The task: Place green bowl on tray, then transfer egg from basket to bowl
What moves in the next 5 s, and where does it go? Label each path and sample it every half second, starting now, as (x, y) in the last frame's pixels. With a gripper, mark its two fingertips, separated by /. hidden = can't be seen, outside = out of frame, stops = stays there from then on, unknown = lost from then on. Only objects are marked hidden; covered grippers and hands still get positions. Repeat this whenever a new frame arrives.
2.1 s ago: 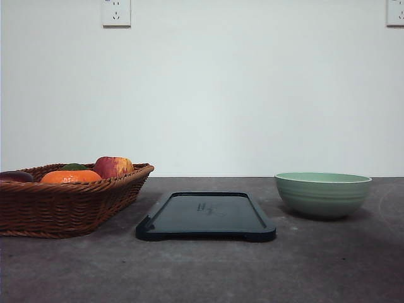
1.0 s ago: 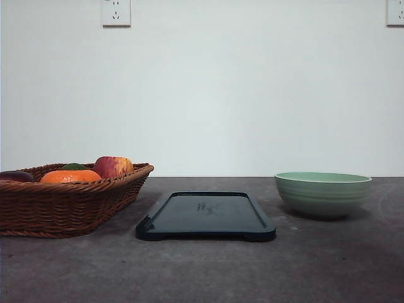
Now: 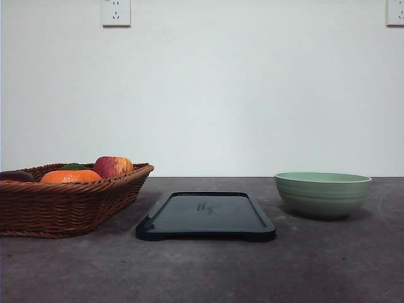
green bowl: (323, 195) (323, 195) (323, 195) (323, 195) (323, 195) (323, 195) (321, 190) (293, 165) (227, 150) (203, 188) (203, 191)
robot's left gripper: outside outside outside/(14, 69) outside/(14, 69) outside/(15, 68) outside/(20, 63) stops
robot's right gripper: outside (390, 103)/(396, 105) (387, 101)/outside (358, 116)/(382, 121) (350, 159)/(372, 162) (359, 188)/(376, 190) (359, 188)/(359, 188) (333, 160)/(333, 160) (255, 140)/(255, 140) (237, 182)/(237, 182) (234, 185)/(249, 188)

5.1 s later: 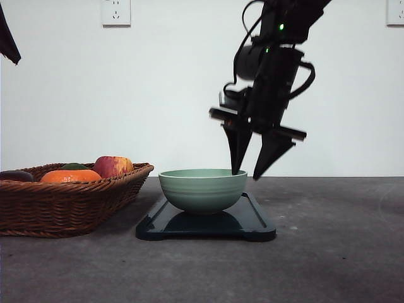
robot's left gripper: outside/(19, 63) outside/(19, 64) outside/(19, 63) outside/(19, 69) (32, 102)/(60, 92) (61, 149)/(86, 143) (58, 182)/(83, 179) (59, 193)/(85, 190) (59, 200)/(84, 197) (65, 200)/(76, 199) (75, 128)/(85, 126)
robot's right gripper: (234, 182)/(249, 185) (234, 103)/(248, 107) (277, 95)/(292, 101) (325, 126)/(341, 131) (316, 113)/(332, 119) stops

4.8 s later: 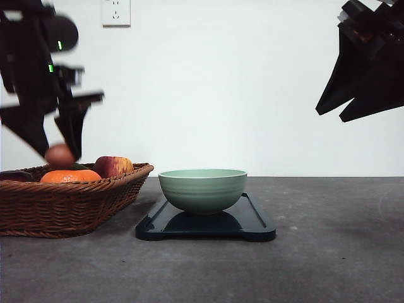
brown egg: (61, 157) (122, 71) (180, 103) (200, 165) hidden hidden hidden hidden hidden hidden hidden
robot's left gripper: (65, 163)/(76, 161) (128, 76)/(137, 71) (186, 110)/(195, 105) (210, 174)/(220, 171) (208, 196)/(218, 194) (205, 198)/(222, 194) (202, 165)/(224, 158) (152, 89)/(177, 77) (42, 117)/(71, 105) (37, 111)/(37, 111) (34, 113)/(34, 113)
robot's right gripper: (316, 113)/(333, 119) (316, 112)/(332, 118) (316, 112)/(332, 118) (316, 112)/(332, 118) (316, 112)/(332, 118) (319, 116)/(335, 122) (319, 117)/(335, 123) (319, 117)/(336, 123) (319, 117)/(336, 123) (326, 119)/(327, 120) (320, 114)/(321, 114)

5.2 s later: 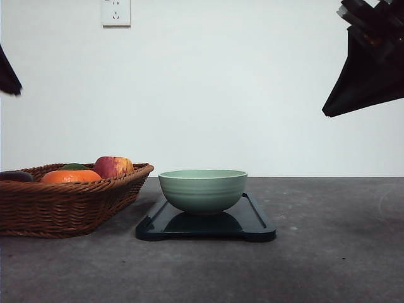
robot's left gripper: (25, 91)/(25, 91) outside outside outside stops
robot's right gripper: (320, 113)/(321, 114) (320, 113)/(321, 114) (320, 113)/(321, 114) (320, 113)/(321, 114) (334, 109)/(335, 109) outside outside stops

